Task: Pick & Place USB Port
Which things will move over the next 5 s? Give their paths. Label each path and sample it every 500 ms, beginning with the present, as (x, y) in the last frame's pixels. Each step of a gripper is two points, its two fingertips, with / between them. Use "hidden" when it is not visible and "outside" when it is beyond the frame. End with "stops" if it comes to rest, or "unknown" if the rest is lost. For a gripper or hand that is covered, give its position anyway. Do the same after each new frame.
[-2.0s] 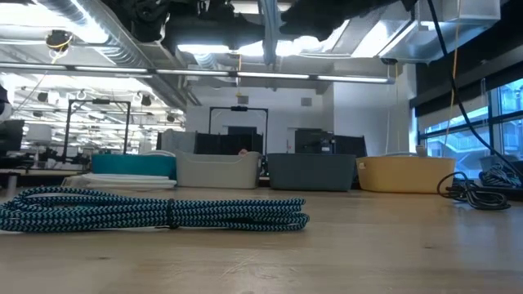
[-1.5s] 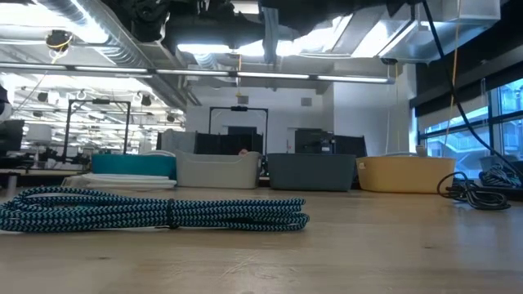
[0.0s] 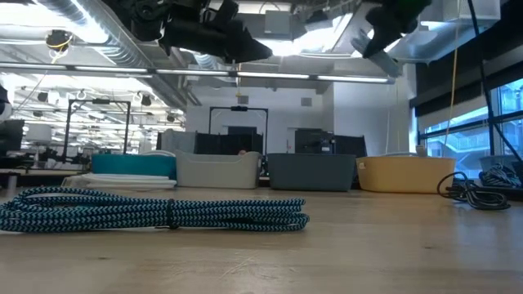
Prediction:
light gray coiled cable: (376, 54) (403, 89) (408, 116) (405, 137) (415, 152) (404, 142) (402, 141) (403, 145) (399, 152) stops
yellow plastic bin: (405, 175) (405, 175) (405, 175) (405, 175) (408, 174) (397, 167) (398, 170) (401, 175) stops
robot's left gripper: (268, 55)/(273, 52) (269, 51)/(274, 48) (268, 54)/(273, 51) (267, 62)/(272, 59) (266, 67)/(270, 65) stops
robot's right gripper: (364, 59)/(365, 58) (393, 90)/(393, 90) (403, 116)/(403, 116) (393, 135)/(394, 136) (417, 162)/(418, 163) (394, 147)/(397, 149) (384, 140)/(388, 141) (392, 136)/(397, 139) (392, 139)/(397, 140) (388, 139)/(393, 140) (365, 114)/(367, 112)

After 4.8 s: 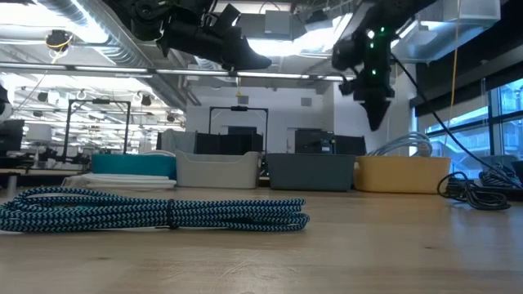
robot's left gripper: (267, 65)/(271, 63) (262, 65)/(264, 63) (240, 35)/(234, 25) (184, 14)/(172, 1) (153, 39)/(140, 23) (157, 46)/(146, 32) stops
robot's right gripper: (373, 131)/(376, 130) (359, 81)/(361, 81) (358, 55)/(358, 57) (385, 76)/(384, 77) (416, 108)/(415, 108) (454, 146)/(463, 145) (455, 175)/(469, 175) outside outside outside outside

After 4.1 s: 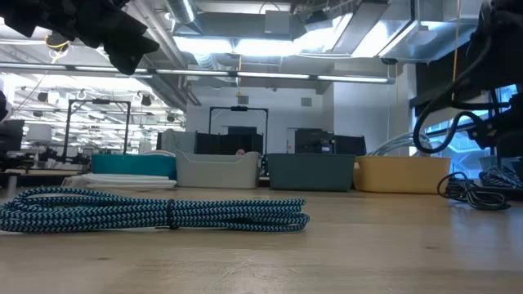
dark looped cable: hidden hidden hidden hidden hidden (500, 105) (359, 65) (282, 31) (269, 23) (270, 24) (267, 30)
robot's left gripper: (157, 46)/(147, 32) (157, 46)/(147, 32) (157, 46)/(147, 32) (157, 46)/(147, 32) (156, 45)/(147, 32) (156, 46)/(146, 34) (174, 32)/(165, 20) (209, 11)/(204, 0) (250, 14)/(245, 1) (274, 19)/(271, 11) (272, 19)/(271, 18)
robot's right gripper: outside outside outside outside outside outside (346, 65)/(346, 65) outside outside outside outside/(268, 1)

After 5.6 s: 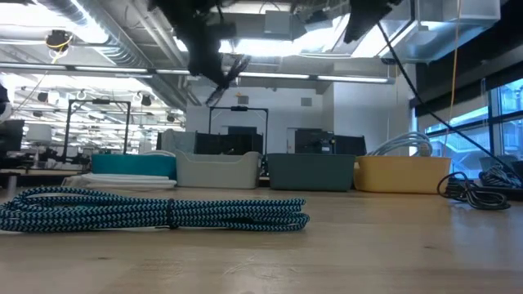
dark looped cable: (228, 80) (225, 140) (222, 162) hidden hidden hidden hidden hidden hidden hidden hidden
white coiled cable: (121, 182) (121, 182) (121, 182) (121, 182) (121, 182) (121, 182) (121, 182) (121, 182) (116, 173) (125, 151) (142, 122)
robot's left gripper: (228, 88)/(228, 88) (220, 141)/(220, 141) (215, 171)/(215, 172) (216, 149)/(213, 156) (212, 78)/(211, 69) (153, 106)/(151, 97) (143, 146)/(144, 145) (129, 180)/(130, 185) (133, 191)/(133, 192) (142, 114)/(142, 114) (159, 94)/(159, 95)
robot's right gripper: (347, 43)/(354, 39) (349, 55)/(356, 50) (350, 55)/(356, 51) (350, 56)/(357, 52) (360, 59)/(367, 55) (360, 59)/(368, 55) (357, 58)/(365, 55) stops

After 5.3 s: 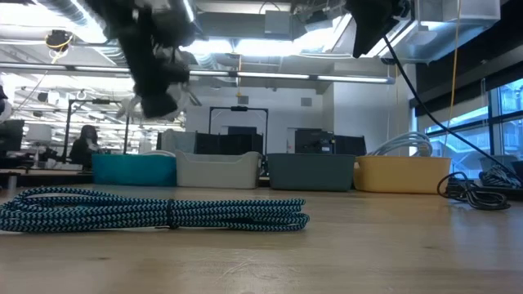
white coiled cable: (153, 105) (150, 125) (147, 145) (147, 155) stops
black bundled cable: (474, 194) (474, 194) (474, 194) (474, 194) (474, 194) (474, 194) (474, 194) (474, 194) (475, 194) (472, 195) (418, 162)
robot's left gripper: (164, 117)/(164, 117) (154, 143)/(155, 144) (157, 150)/(157, 150) (157, 156)/(160, 161) (166, 137)/(171, 143) (158, 113)/(148, 94) (158, 108)/(133, 79) (191, 118)/(166, 97) (211, 97)/(193, 81) (214, 98)/(198, 84) (215, 99)/(200, 85)
robot's right gripper: (355, 58)/(363, 54) (355, 58)/(363, 54) (353, 57)/(361, 54) (352, 57)/(360, 53) (352, 57)/(360, 53) (351, 56)/(359, 53) (349, 55)/(358, 53) (453, 119)/(466, 112) (452, 182)/(470, 178) (464, 207)/(486, 201) (424, 185)/(425, 185)

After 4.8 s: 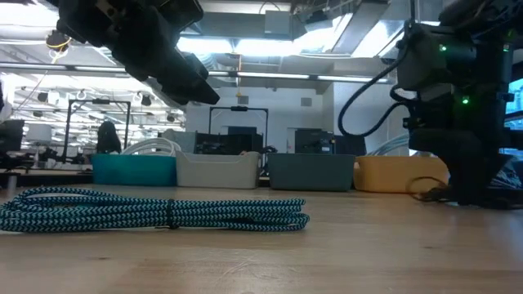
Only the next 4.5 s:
black bundled cable: (464, 195) (350, 113) (317, 103) hidden hidden hidden hidden hidden hidden hidden
blue and black braided cable: (152, 212) (152, 212) (152, 212) (152, 212) (152, 212) (152, 212) (152, 212) (152, 212) (160, 183) (170, 145)
robot's left gripper: (215, 99)/(199, 84) (219, 98)/(205, 85) (221, 99)/(209, 87) (223, 98)/(211, 87) (223, 98)/(211, 86) (210, 99)/(193, 84) (171, 116)/(140, 87) (157, 197)/(124, 175) (137, 247)/(130, 246) (182, 118)/(181, 118)
robot's right gripper: (461, 206)/(468, 204) (351, 120)/(352, 120) (316, 106)/(317, 106) (313, 162)/(313, 162) (311, 168)/(315, 166) (313, 115)/(320, 114) (324, 62)/(331, 65) (324, 63)/(330, 65) (318, 59)/(323, 60) (317, 57)/(323, 59)

